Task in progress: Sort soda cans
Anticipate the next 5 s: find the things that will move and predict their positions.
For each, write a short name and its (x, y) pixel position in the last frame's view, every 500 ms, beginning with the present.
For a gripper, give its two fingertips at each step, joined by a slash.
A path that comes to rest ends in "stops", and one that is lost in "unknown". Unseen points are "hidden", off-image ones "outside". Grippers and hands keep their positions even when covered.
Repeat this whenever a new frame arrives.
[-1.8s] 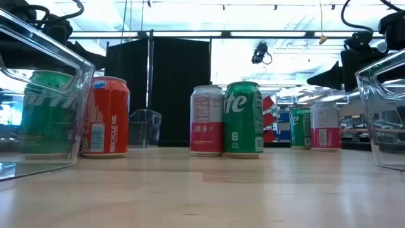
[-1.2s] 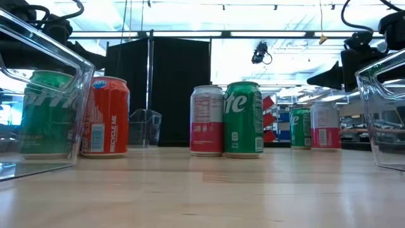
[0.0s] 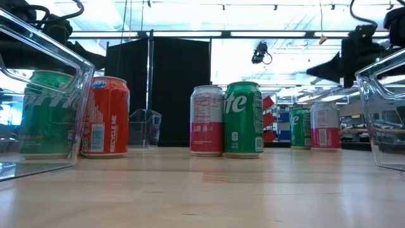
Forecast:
pink and white can: (325, 126) (325, 126) (325, 126) (325, 126) (325, 126) (325, 126) (320, 126) (311, 125) (304, 124) (304, 116) (338, 77)
robot's right gripper: (307, 70)/(307, 70) (307, 62)/(308, 65) (310, 71)/(318, 79) (311, 87)/(324, 91) (317, 98)/(332, 97) (317, 106)/(331, 103) (311, 112)/(325, 110) (304, 99)/(316, 104) (296, 103)/(306, 108) (293, 106)/(301, 113) (292, 73)/(298, 83)

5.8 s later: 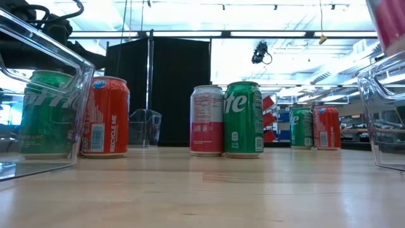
pink and white can: (392, 16) (375, 44) (375, 81) (380, 107) stops
clear plastic bin: (387, 109) (352, 106) (336, 104) stops
robot's right gripper: outside outside/(355, 37) (372, 44)/(381, 58) (374, 89)/(389, 92) (380, 87)/(395, 91) (352, 31)/(363, 45) (252, 54)/(258, 58) (235, 86)/(238, 88) (229, 91)/(238, 95) (230, 101)/(237, 104) (227, 104)/(234, 107)

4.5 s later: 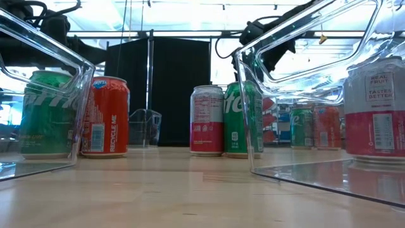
pink and white can: (378, 109) (378, 109) (378, 109) (378, 109) (378, 109) (377, 109) (376, 109) (369, 110) (372, 111) stops
clear plastic bin: (334, 104) (334, 104) (334, 104) (334, 104) (334, 104) (335, 104) (336, 104) (339, 104) (346, 104) (353, 104) (353, 104)
robot's left gripper: (113, 56)/(113, 56) (114, 56)/(114, 56) (113, 56)/(113, 56) (113, 54)/(113, 54) (112, 46)/(112, 46) (112, 44)/(112, 44) (112, 44)/(112, 44) (112, 45)/(112, 45) (112, 45)/(112, 45) (112, 43)/(112, 43) (122, 38)/(122, 38)
robot's right gripper: (230, 100)/(237, 103) (228, 104)/(235, 107) (227, 116)/(233, 117) (235, 56)/(242, 63) outside/(294, 3) outside outside outside outside outside (337, 23)/(336, 25)

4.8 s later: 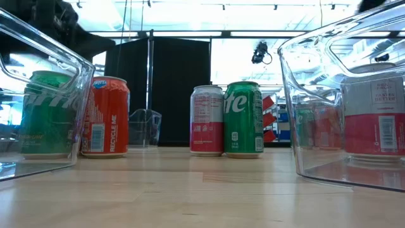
clear plastic bin: (353, 104) (353, 104) (353, 104) (353, 104) (338, 109) (330, 114) stops
robot's left gripper: (116, 43)/(116, 43) (146, 36)/(146, 36) (168, 42)/(168, 42) (153, 40)/(153, 40) (140, 51)/(140, 50) (162, 47)/(162, 47) (179, 64)/(178, 54) (197, 85)/(200, 66) (206, 96)/(212, 82) (201, 92)/(206, 79) (206, 104)/(212, 93)
robot's right gripper: (357, 14)/(354, 21) (322, 26)/(322, 26) outside outside outside outside outside outside outside stops

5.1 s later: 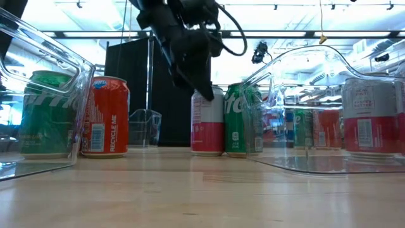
pink and white can: (371, 115) (371, 115) (371, 115) (364, 115) (349, 115) (337, 115) stops
pink and white can: (402, 111) (402, 111) (402, 111) (400, 110) (394, 107) (389, 105) (388, 105) (382, 107) stops
pink and white can: (208, 121) (205, 121) (193, 69) (204, 49) (235, 47) (267, 55) (288, 87) (289, 106) (291, 110) (293, 113) (294, 115)
clear plastic bin: (329, 115) (329, 115) (329, 115) (324, 115) (312, 114) (302, 114) (302, 115) (303, 119) stops
robot's left gripper: (206, 110)/(211, 101) (203, 108)/(205, 104) (190, 60)/(191, 50) (195, 27)/(196, 10) (226, 36)/(226, 14) (259, 51)/(261, 31) (278, 77)/(283, 66) (281, 96)/(288, 90) (282, 99)/(293, 92) (285, 69)/(296, 56) (219, 58)/(219, 55)
robot's right gripper: outside outside (400, 41)/(400, 41) outside (384, 99)/(384, 99) (376, 85)/(376, 85) (384, 80)/(384, 80) stops

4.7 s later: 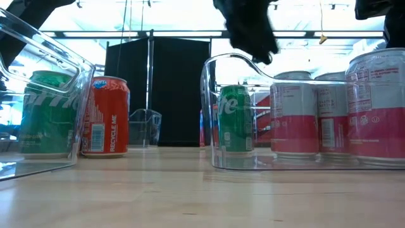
pink and white can: hidden hidden hidden hidden hidden hidden hidden hidden (109, 81) (128, 63) (165, 45)
robot's left gripper: (268, 61)/(274, 51) (198, 46)/(198, 46) (120, 43)/(120, 43) (85, 61)/(84, 58) (95, 72)/(91, 63) (90, 91)/(84, 85) (106, 95)/(103, 88) (97, 106)/(92, 100) (104, 87)/(99, 82) (132, 41)/(131, 31) (164, 33)/(159, 19)
robot's right gripper: (382, 80)/(382, 80) (380, 79)/(380, 79) (375, 76)/(375, 76) (365, 76)/(365, 76) (367, 73)/(367, 73) (366, 73)/(366, 73) (366, 72)/(366, 73) (366, 72)/(366, 73) (366, 72)/(366, 72) (386, 65)/(386, 65) (387, 93)/(387, 93)

